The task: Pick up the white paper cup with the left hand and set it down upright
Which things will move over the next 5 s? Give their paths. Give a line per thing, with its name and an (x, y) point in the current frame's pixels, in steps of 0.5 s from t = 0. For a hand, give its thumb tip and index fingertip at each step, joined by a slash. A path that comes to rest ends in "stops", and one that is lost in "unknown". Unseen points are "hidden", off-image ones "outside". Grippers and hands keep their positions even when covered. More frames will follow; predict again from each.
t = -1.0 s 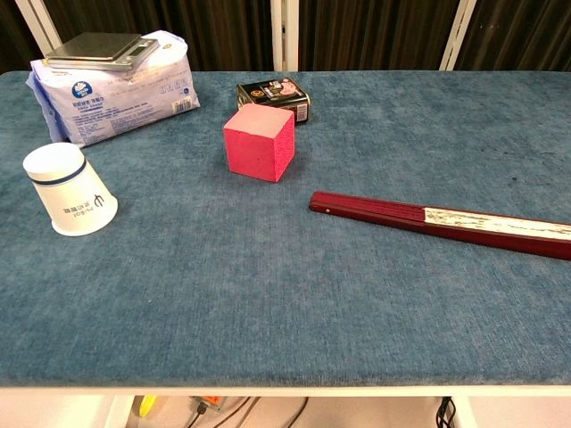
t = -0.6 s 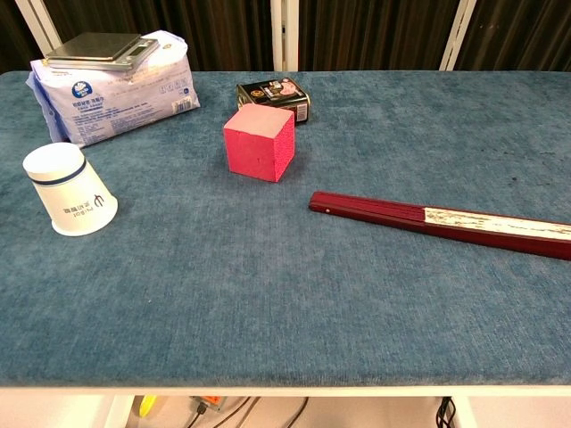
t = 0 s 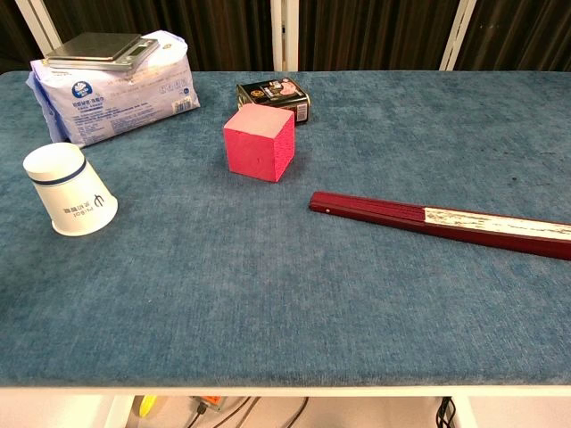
white paper cup: (71, 190) (71, 190) (71, 190) (74, 185) (110, 169) (119, 164) (115, 169) (115, 168) (117, 166) (121, 161) (119, 139)
left robot hand: outside (41, 203)/(142, 120) (42, 224)/(125, 169) (55, 211)/(103, 175) (105, 200)/(136, 152) (123, 186)/(141, 142) (111, 196)/(134, 144) (106, 206)/(136, 141) (119, 205)/(150, 139) (133, 192)/(161, 138) (134, 155)/(148, 107)

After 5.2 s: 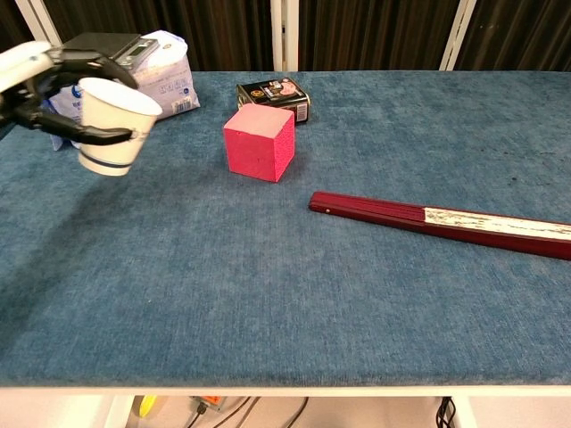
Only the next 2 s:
white paper cup: (117, 125) (71, 158) (73, 169) (53, 177) (53, 177)
left robot hand: (130, 135)/(137, 87) (87, 169)/(90, 117) (89, 189)/(84, 121) (81, 180)/(91, 112) outside

